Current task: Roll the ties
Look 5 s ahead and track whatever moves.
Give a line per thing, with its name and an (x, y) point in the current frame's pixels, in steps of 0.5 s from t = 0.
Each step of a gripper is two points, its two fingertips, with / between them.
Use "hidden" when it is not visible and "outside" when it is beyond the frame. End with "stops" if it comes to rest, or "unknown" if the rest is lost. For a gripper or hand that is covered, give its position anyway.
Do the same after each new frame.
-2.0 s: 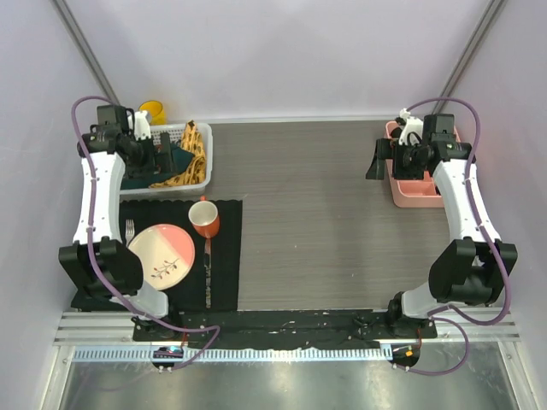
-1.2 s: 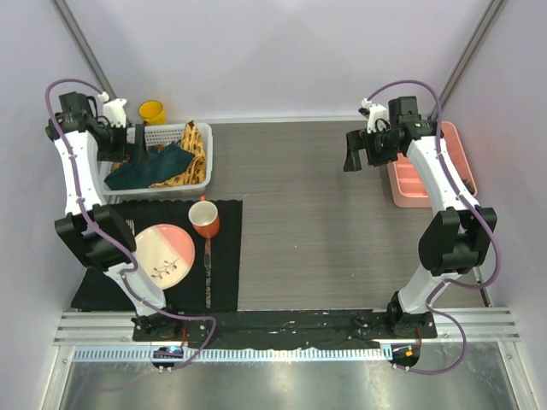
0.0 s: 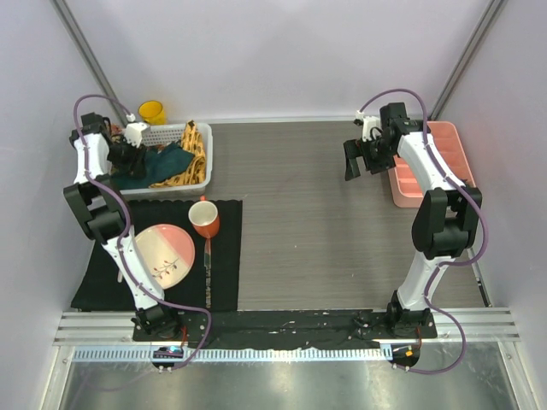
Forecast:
dark green tie: (151, 167) (140, 152) (143, 143) (234, 124) (317, 112) (311, 171) (325, 235) (337, 248) (337, 248) (338, 250) (332, 231)
robot's left gripper: (140, 171)/(146, 174) (136, 149)/(136, 150) (144, 117)/(144, 117) (234, 60)/(234, 60) (317, 77)/(317, 77) (316, 95)/(316, 95) (326, 212)/(331, 241) (281, 155)/(292, 176) (271, 162)/(285, 180) (261, 176)/(269, 188) (259, 184)/(259, 184)
robot's right gripper: (346, 179)/(370, 173) (347, 178)/(371, 172) (347, 177)/(371, 171) (363, 168)/(388, 165) (381, 164)/(408, 163) (382, 171)/(409, 171) (401, 181)/(425, 181) (369, 221)/(385, 214) (376, 267)/(386, 251) (382, 273)/(384, 267) (392, 215)/(392, 214)

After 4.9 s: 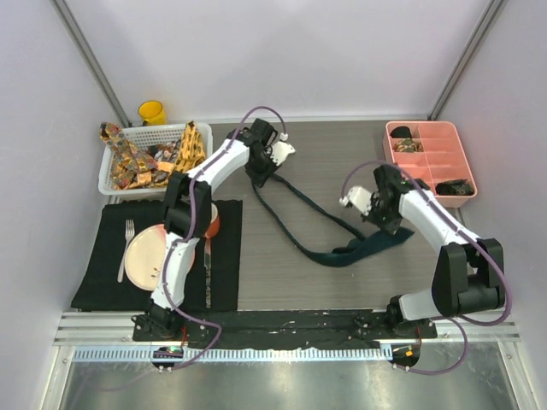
dark green tie: (332, 232) (332, 227) (331, 225) (330, 224) (335, 228) (337, 238) (338, 243) (336, 241) (334, 243) stops
robot's left gripper: (262, 185)/(262, 185) (245, 207)/(245, 207) (246, 185)/(255, 204) (279, 170)/(285, 189) (289, 189)/(289, 189) (253, 208)/(253, 208) (235, 257)/(235, 259) (237, 238)/(237, 263) (231, 226)/(236, 253) (227, 222)/(233, 248) (227, 219)/(235, 245)
robot's right gripper: (387, 230)/(387, 230) (401, 252)/(401, 252) (405, 255)/(412, 238) (406, 248)/(415, 237) (405, 257)/(408, 255) (420, 257)/(422, 255) (427, 247)/(431, 242) (381, 211)/(390, 200) (334, 221)/(340, 212) (342, 215)/(342, 215) (394, 225)/(404, 218)

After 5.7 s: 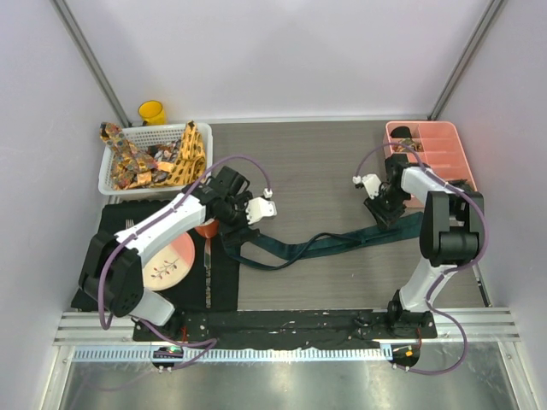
dark green tie: (332, 243) (338, 248) (338, 249) (340, 249) (341, 247) (343, 246) stops
robot's left gripper: (237, 220)/(241, 244) (244, 225)/(245, 251) (256, 244)/(254, 258) (257, 243)/(257, 244) (254, 227)/(255, 230) (292, 211)/(296, 238) (318, 228)/(319, 253) (319, 240)/(319, 249) (315, 231)/(317, 255) (266, 222)/(262, 249) (262, 233)/(258, 246)
robot's right gripper: (382, 230)/(387, 226) (409, 242)/(413, 239) (415, 243)/(419, 240) (419, 244)/(422, 241) (421, 245)/(423, 242) (414, 247)/(420, 243) (404, 242)/(419, 233) (391, 247)/(413, 236) (389, 248)/(409, 237) (385, 257)/(401, 245) (391, 256)/(405, 245)

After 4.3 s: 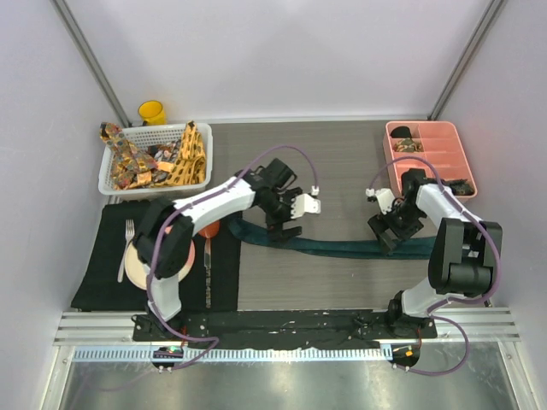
dark green tie: (342, 248) (344, 248) (349, 249) (354, 251) (359, 251) (362, 248) (376, 245) stops
robot's left gripper: (287, 218)/(286, 244) (264, 225)/(257, 251) (262, 239)/(261, 245) (262, 230)/(265, 251) (255, 185)/(270, 213) (258, 191)/(274, 216) (264, 179)/(281, 205) (275, 204)/(280, 234) (297, 233)/(300, 261) (291, 239)/(294, 257) (264, 219)/(272, 246)
robot's right gripper: (384, 253)/(402, 240) (389, 256)/(403, 245) (397, 257)/(410, 246) (412, 260)/(425, 250) (425, 258)/(437, 246) (427, 250)/(446, 233) (423, 193)/(452, 175) (350, 222)/(362, 212) (355, 234)/(367, 227) (353, 231)/(362, 225) (319, 233)/(321, 232)

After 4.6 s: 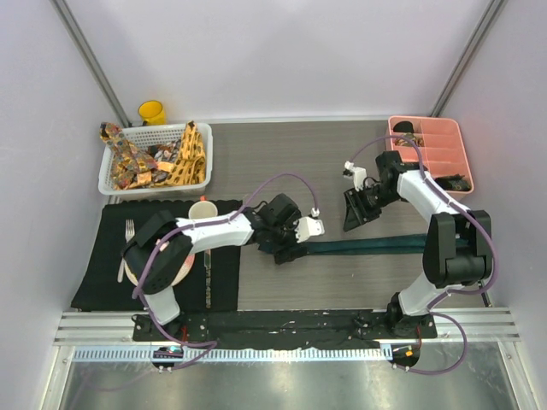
robot's left gripper: (287, 234)/(292, 259) (260, 224)/(265, 251) (265, 234)/(265, 257) (266, 238)/(264, 252) (283, 237)/(282, 246) (283, 240)/(283, 247) (285, 235)/(285, 243) (284, 235)/(285, 242) (284, 235)/(285, 242) (280, 227)/(283, 246) (272, 235)/(272, 249)
robot's right gripper: (344, 229)/(351, 226) (311, 235)/(311, 235) (288, 246)/(288, 246) (289, 247)/(289, 247) (289, 246)/(289, 246) (291, 239)/(293, 239) (286, 236)/(289, 238) (284, 238)/(289, 241) (283, 238)/(288, 242) (288, 242)/(288, 242) (291, 243)/(291, 243)

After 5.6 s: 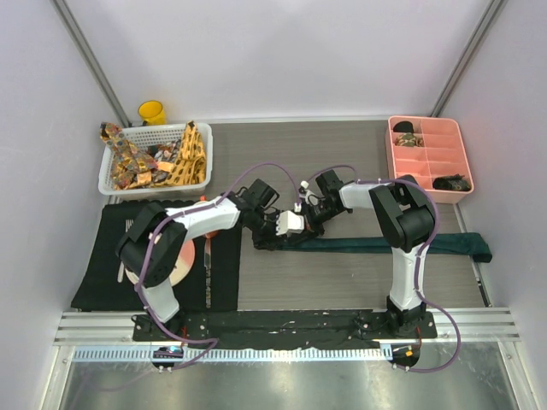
robot's left gripper: (274, 237)/(274, 249) (283, 240)/(283, 247) (289, 240)/(289, 247) (288, 240)/(288, 246) (287, 240)/(287, 246) (287, 241)/(287, 247) (287, 241)/(287, 247) (287, 237)/(289, 250) (285, 232)/(286, 254) (292, 239)/(292, 255) (292, 241)/(291, 253)

